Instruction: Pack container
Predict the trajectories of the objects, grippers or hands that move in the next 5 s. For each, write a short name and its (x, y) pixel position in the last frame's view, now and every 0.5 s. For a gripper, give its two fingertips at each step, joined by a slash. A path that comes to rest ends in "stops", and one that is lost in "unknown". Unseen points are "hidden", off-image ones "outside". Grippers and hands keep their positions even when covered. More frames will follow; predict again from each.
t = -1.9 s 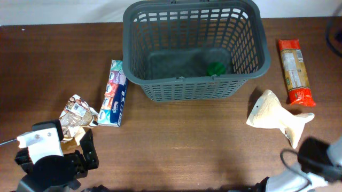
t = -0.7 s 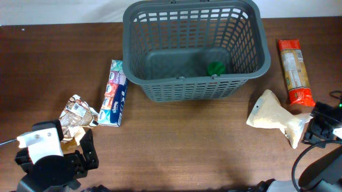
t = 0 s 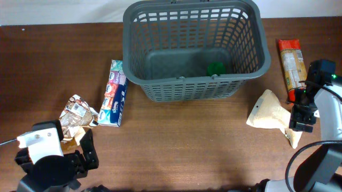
beige paper pouch: (278, 116) (278, 116) (278, 116) (278, 116) (278, 116) (278, 116) (277, 117) (277, 120) (279, 120) (292, 96) (311, 62)
robot's right gripper: (298, 105)/(295, 129) (291, 107)/(285, 129) (286, 113)/(281, 135) (288, 112)/(283, 134) (287, 113)/(281, 134) (285, 114)/(280, 135) (284, 117)/(279, 138) (282, 127)/(281, 131) (283, 126)/(282, 127) (295, 100)/(295, 100) (321, 56)/(321, 56)

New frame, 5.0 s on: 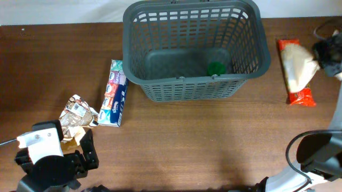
beige paper pouch: (310, 64) (315, 39) (286, 21) (245, 19) (229, 30) (221, 43) (212, 56) (201, 61) stops
robot's right gripper: (319, 59)/(319, 59) (333, 15)/(333, 15) outside outside (208, 20)/(208, 20) (206, 32)/(208, 32) (206, 47)/(208, 47) (195, 42)/(216, 41) (229, 8)/(260, 6) (316, 17)/outside outside

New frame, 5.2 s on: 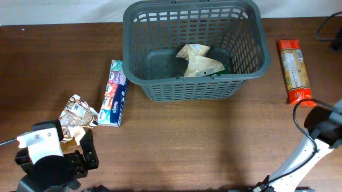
robot's right gripper: (329, 48)/outside (305, 64)/(330, 66) (294, 68)/(318, 68) (287, 73)/(310, 72) (285, 75)/(308, 75) (284, 76)/(307, 76) (291, 78)/(313, 80) (287, 76)/(309, 78) (285, 78)/(307, 80) (284, 79)/(306, 81) (293, 79)/(298, 79)

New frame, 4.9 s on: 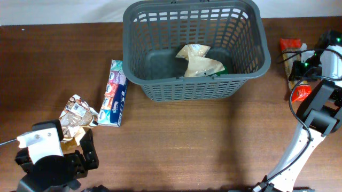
orange spaghetti packet: (297, 71) (293, 61) (294, 46) (304, 6) (252, 3) (213, 13) (204, 28) (201, 44) (193, 60) (185, 67) (185, 67)
green-lidded jar: (217, 70) (217, 70) (217, 70) (217, 70) (217, 70) (217, 70) (217, 70) hidden hidden (228, 70) (228, 70)
robot's right gripper: (291, 79)/(299, 80) (292, 76)/(294, 76) (292, 50)/(293, 50) outside outside (214, 13)/(215, 12) (214, 36)/(215, 35) (212, 46)/(212, 45) (202, 56)/(213, 40) (205, 34)/(223, 15) (265, 20)/(298, 2)

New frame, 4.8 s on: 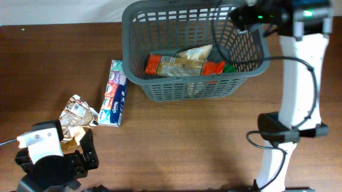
robot's left gripper: (49, 140)/(89, 133) (49, 140)/(89, 133) (49, 140)/(89, 133) (49, 140)/(89, 133) (49, 140)/(89, 133) (51, 140)/(90, 134) (74, 134)/(111, 132) (48, 133)/(83, 116) (50, 117)/(82, 94) (102, 102)/(138, 110) (101, 102)/(136, 112)
robot's right gripper: (238, 16)/outside (314, 28)/outside (341, 38)/outside (324, 75)/outside (309, 82)/(338, 95) (310, 79)/(339, 92) stops

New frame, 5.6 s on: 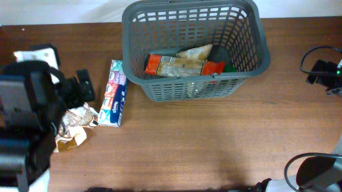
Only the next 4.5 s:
robot's left gripper: (42, 82)/(82, 72) (69, 65)/(99, 66) (74, 76)/(101, 74) (83, 79)/(110, 78) (93, 93)/(118, 92) (105, 99)/(129, 99) (108, 99)/(130, 100) (105, 96)/(128, 99) (105, 97)/(128, 100) (106, 99)/(128, 102)

